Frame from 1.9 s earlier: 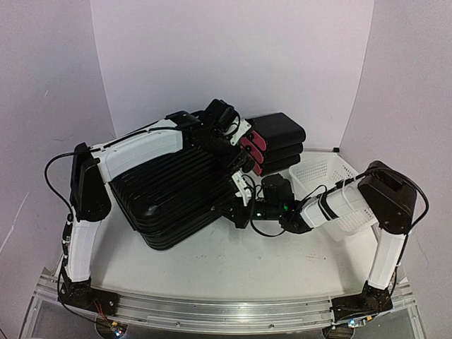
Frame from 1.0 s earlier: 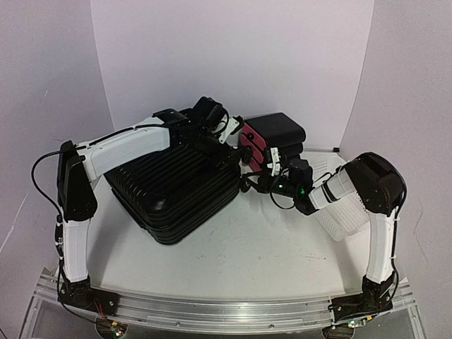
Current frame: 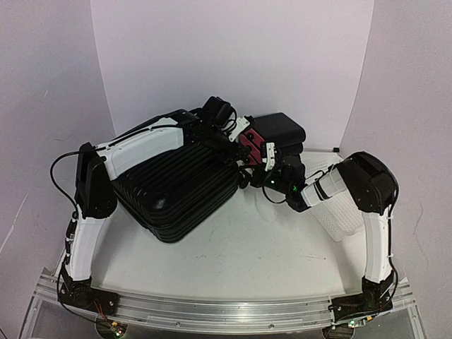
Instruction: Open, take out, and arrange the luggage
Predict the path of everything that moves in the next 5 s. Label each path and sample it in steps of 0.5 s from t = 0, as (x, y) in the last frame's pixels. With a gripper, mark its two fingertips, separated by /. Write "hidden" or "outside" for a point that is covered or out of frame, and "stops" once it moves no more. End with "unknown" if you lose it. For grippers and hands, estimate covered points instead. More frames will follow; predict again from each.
black hard-shell suitcase: (171, 177) (170, 175) (169, 176) (168, 176) (167, 177) (162, 178) (167, 182) (168, 182) (168, 181) (164, 182) (154, 185)
robot's left gripper: (229, 146)/(241, 160) (226, 145)/(242, 160) (137, 116)/(160, 117) (118, 134)/(137, 128) (110, 147)/(127, 141) (93, 176)/(112, 166) (117, 209)/(129, 192) (100, 142)/(120, 133) (135, 132)/(155, 128) (118, 144)/(137, 139) (102, 169)/(125, 164)
robot's right gripper: (242, 167)/(242, 167) (241, 164)/(244, 164) (242, 173)/(260, 175) (225, 191)/(241, 204) (217, 180)/(231, 197) (217, 162)/(231, 180) (214, 137)/(233, 150) (245, 170)/(270, 177) (209, 194)/(227, 208) (207, 175)/(219, 192) (209, 152)/(219, 169)

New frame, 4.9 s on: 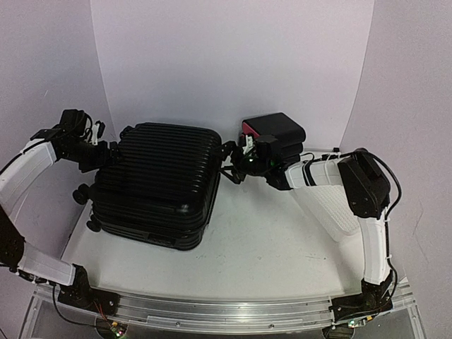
black hard-shell suitcase: (154, 185) (155, 186) (155, 186) (155, 186) (154, 185) (149, 177) (144, 170) stops
robot's left gripper: (102, 165)/(125, 159) (102, 168)/(125, 162) (126, 187)/(138, 179) (132, 190)/(143, 182) (133, 188)/(145, 180) (103, 144)/(124, 146) (85, 123)/(107, 126) (56, 114)/(74, 103) (81, 146)/(93, 162) (92, 173)/(107, 199) (92, 152)/(114, 184)
robot's right gripper: (210, 153)/(219, 170) (216, 158)/(231, 175) (226, 164)/(233, 185) (218, 168)/(217, 191) (214, 162)/(213, 186) (197, 131)/(199, 157) (156, 92)/(161, 118) (129, 96)/(138, 118) (127, 102)/(138, 122) (129, 101)/(140, 121) (132, 99)/(143, 120)

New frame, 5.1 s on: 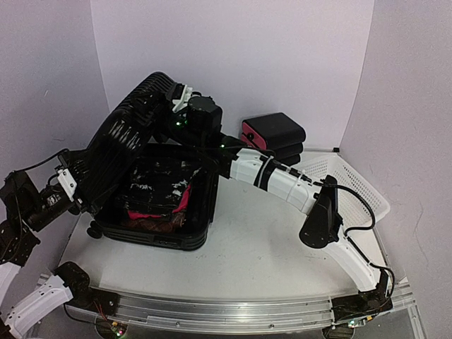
black hard-shell suitcase: (143, 168) (141, 166) (137, 159) (132, 155) (129, 154) (126, 153) (122, 153) (117, 152) stops
black-and-white folded garment: (160, 186) (158, 185) (151, 176) (148, 173) (148, 173) (148, 173) (148, 173) (148, 173) (148, 173) (151, 173) (153, 174)
robot's left gripper: (94, 149)/(118, 184) (95, 126)/(122, 151) (75, 127)/(106, 141) (58, 118)/(91, 126) (34, 116)/(67, 120) (28, 116)/(60, 122) (16, 119)/(49, 126) (17, 118)/(51, 123) (75, 130)/(96, 133) (104, 160)/(122, 157) (105, 169)/(125, 163)
robot's right gripper: (132, 99)/(143, 120) (137, 98)/(147, 119) (133, 113)/(147, 134) (151, 153)/(175, 164) (183, 187)/(212, 188) (184, 200)/(212, 200) (182, 199)/(209, 199) (182, 199)/(207, 200) (183, 203)/(203, 203) (189, 202)/(202, 202) (189, 205)/(206, 203)

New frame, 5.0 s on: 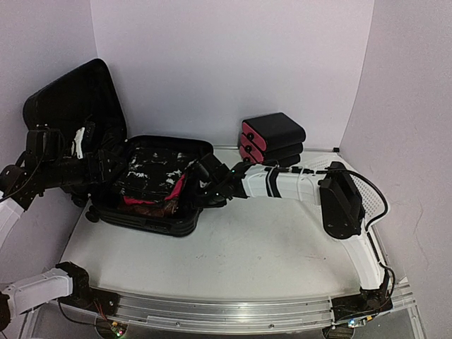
white plastic basket: (338, 196) (338, 196) (338, 196) (338, 196) (324, 210) (290, 216) (276, 218) (264, 215) (251, 213) (246, 212) (246, 212)
robot's left gripper: (106, 168)/(125, 163) (98, 174)/(116, 159) (120, 183)/(137, 169) (115, 177)/(129, 163) (116, 180)/(131, 166) (117, 184)/(132, 169) (120, 191)/(134, 175) (121, 196)/(136, 179) (122, 201)/(136, 182) (119, 202)/(133, 178) (114, 192)/(130, 172)
robot's right gripper: (190, 203)/(206, 202) (223, 189)/(251, 178) (322, 212)/(346, 197) (329, 229)/(334, 227) (289, 237)/(293, 237) (243, 236)/(249, 237) (228, 235)/(233, 236) (214, 232)/(221, 234) (205, 226)/(235, 218) (249, 227)/(277, 209) (257, 226)/(285, 207)

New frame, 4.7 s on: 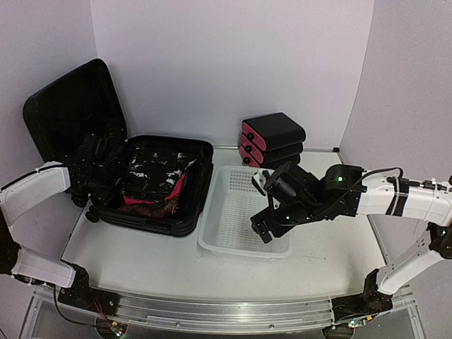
black-and-white folded garment: (153, 174) (153, 174) (154, 173) (156, 172) (157, 169) (158, 168) (159, 167) (160, 166) (169, 141) (209, 107) (231, 130)
robot's left gripper: (113, 195)/(128, 174) (114, 193)/(131, 173) (120, 190)/(130, 177) (125, 176)/(127, 173) (128, 165)/(131, 162) (131, 161)/(133, 157) (133, 160)/(135, 157) (132, 159)/(135, 155) (104, 122)/(119, 105) (101, 137)/(118, 123) (110, 149)/(125, 135)
robot's right gripper: (254, 228)/(281, 209) (257, 226)/(285, 207) (250, 227)/(278, 208) (200, 207)/(220, 179) (160, 205)/(171, 178) (145, 196)/(158, 170) (142, 184)/(152, 167) (147, 173)/(148, 171) (160, 147)/(162, 145) (205, 88)/(209, 88) (244, 96)/(246, 94)

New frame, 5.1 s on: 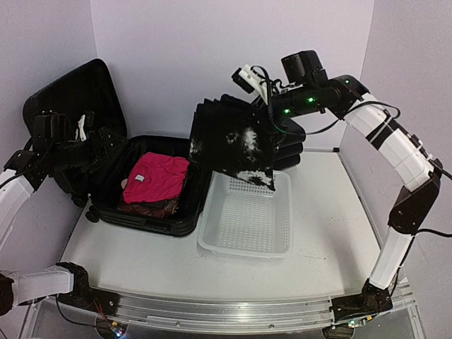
black-and-white folded garment: (232, 143) (245, 150) (250, 141) (250, 161) (249, 188) (247, 193) (243, 193) (240, 201) (240, 213) (242, 219) (244, 222)
robot's left gripper: (112, 155)/(127, 141) (116, 160)/(129, 145) (123, 166)/(136, 153) (124, 167)/(137, 154) (128, 175)/(141, 163) (162, 209)/(178, 203) (191, 232)/(202, 232) (196, 231)/(200, 230) stops
robot's right gripper: (241, 119)/(243, 116) (251, 135)/(252, 132) (251, 126)/(252, 123) (252, 138)/(253, 135) (251, 208)/(252, 205) (246, 198)/(248, 196) (244, 203)/(246, 201) (241, 217)/(242, 215) (237, 229)/(238, 227) (228, 232)/(243, 218) (232, 222)/(236, 221)

